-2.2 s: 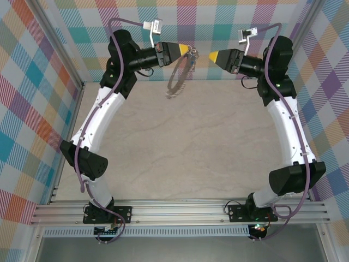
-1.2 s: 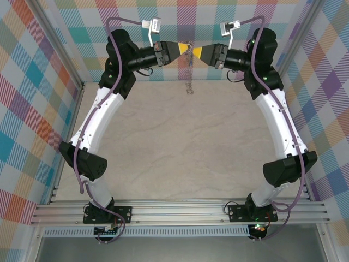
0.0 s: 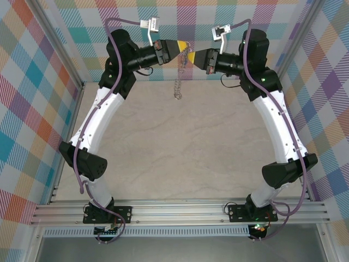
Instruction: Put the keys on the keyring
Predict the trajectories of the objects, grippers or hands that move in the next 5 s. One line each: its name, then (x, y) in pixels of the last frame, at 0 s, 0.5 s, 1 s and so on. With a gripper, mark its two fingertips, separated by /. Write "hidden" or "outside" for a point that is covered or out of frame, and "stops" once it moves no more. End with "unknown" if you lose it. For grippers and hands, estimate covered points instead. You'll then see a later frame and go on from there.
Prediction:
large metal keyring holder: (182, 70) (187, 69) (191, 69) (193, 72) (192, 74) (192, 77) (193, 81) (194, 85) (196, 88) (195, 93) (193, 97)
key with blue tag: (186, 58) (192, 58) (194, 60) (195, 61) (194, 61) (195, 65) (197, 71) (199, 76) (197, 78) (196, 83) (197, 86)
robot's left gripper: (186, 45)/(186, 45) (190, 47)/(190, 47) (191, 45)/(191, 45) (193, 45)/(193, 45) (194, 46)/(194, 46) (196, 47)/(196, 47) (192, 47)/(194, 48) (179, 49)/(183, 51) (180, 61)/(184, 63) (185, 65)/(190, 66) (186, 64)/(191, 64)
robot's right gripper: (188, 56)/(188, 56) (185, 61)/(188, 60) (214, 50)/(219, 50) (205, 47)/(207, 47) (200, 48)/(201, 48) (197, 48)/(197, 48) (198, 51)/(198, 51) (200, 61)/(200, 61) (199, 65)/(199, 65) (198, 68)/(198, 68) (198, 72)/(198, 72)

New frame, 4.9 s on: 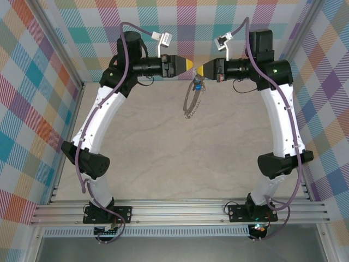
large metal keyring holder: (194, 96) (190, 100) (188, 107) (189, 107) (190, 104) (188, 103) (190, 102) (192, 97) (192, 88) (194, 83) (196, 82)
key with blue tag: (197, 85) (195, 91) (193, 98) (193, 97) (192, 94) (192, 94) (193, 92) (195, 87) (196, 79) (197, 73) (198, 72)
robot's left gripper: (187, 64)/(191, 64) (187, 70)/(192, 71) (188, 75)/(190, 75) (188, 78)/(189, 79) (188, 79)/(189, 80) (191, 79)/(191, 80) (192, 79)/(192, 79) (195, 73)/(195, 73) (195, 59)/(195, 59) (197, 57)/(197, 57) (197, 56)/(197, 56)
robot's right gripper: (198, 71)/(198, 71) (195, 79)/(195, 79) (195, 85)/(195, 85) (194, 84)/(194, 84) (194, 80)/(194, 80) (193, 78)/(193, 78) (193, 78)/(193, 78) (210, 69)/(214, 68) (207, 76)/(210, 76) (201, 73)/(204, 72) (201, 73)/(204, 72)

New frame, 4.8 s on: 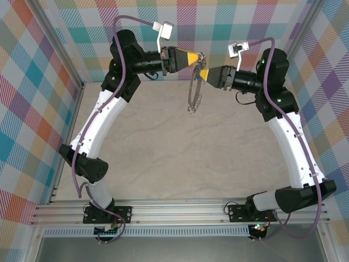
key with blue tag: (198, 73) (198, 71) (197, 70) (198, 65) (200, 65) (203, 66) (204, 64) (203, 61) (202, 67) (198, 70) (198, 70)
robot's right gripper: (201, 73)/(203, 72) (205, 72)/(208, 70) (199, 73)/(203, 72) (195, 71)/(195, 71) (200, 75)/(200, 75) (201, 75)/(201, 75) (200, 70)/(200, 70) (201, 66)/(201, 66) (201, 75)/(201, 75) (195, 76)/(195, 76) (194, 77)/(194, 77)

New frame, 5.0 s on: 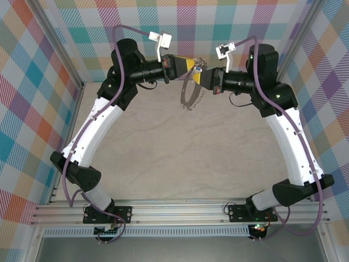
large metal keyring holder: (194, 85) (190, 88) (188, 89) (189, 95) (193, 106) (198, 113) (206, 116) (205, 120) (198, 120) (185, 106) (185, 113)
key with blue tag: (198, 70) (202, 66) (199, 63) (198, 70) (200, 86) (204, 97) (210, 98) hidden hidden hidden hidden
robot's left gripper: (193, 62)/(193, 62) (193, 63)/(193, 63) (193, 63)/(193, 63) (191, 64)/(192, 64) (181, 67)/(190, 69) (166, 79)/(181, 79) (152, 92)/(169, 89) (148, 97)/(165, 93) (146, 99)/(163, 94) (148, 100)/(164, 94) (150, 100)/(166, 94)
robot's right gripper: (194, 77)/(194, 77) (201, 72)/(201, 72) (196, 67)/(196, 67) (196, 71)/(196, 71) (199, 94)/(199, 94) (204, 102)/(204, 102) (211, 102)/(211, 102) (211, 108)/(211, 108) (200, 106)/(200, 106) (187, 90)/(187, 90) (192, 113)/(192, 113)

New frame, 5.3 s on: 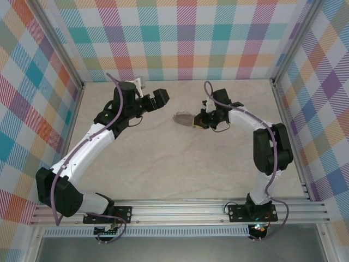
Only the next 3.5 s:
large metal keyring holder: (186, 120) (183, 124) (184, 126) stops
key with blue tag: hidden (191, 138) (188, 142) (185, 145) stops
robot's left gripper: (150, 100)/(166, 94) (151, 100)/(166, 94) (151, 102)/(166, 96) (139, 100)/(157, 95) (111, 112)/(133, 109) (105, 129)/(125, 125) (110, 131)/(128, 129) (112, 131)/(130, 130)
robot's right gripper: (193, 125)/(193, 125) (189, 136)/(189, 136) (179, 139)/(188, 142) (197, 114)/(210, 119) (230, 109)/(248, 115) (242, 122)/(260, 128) (232, 127)/(249, 129) (230, 125)/(248, 125)

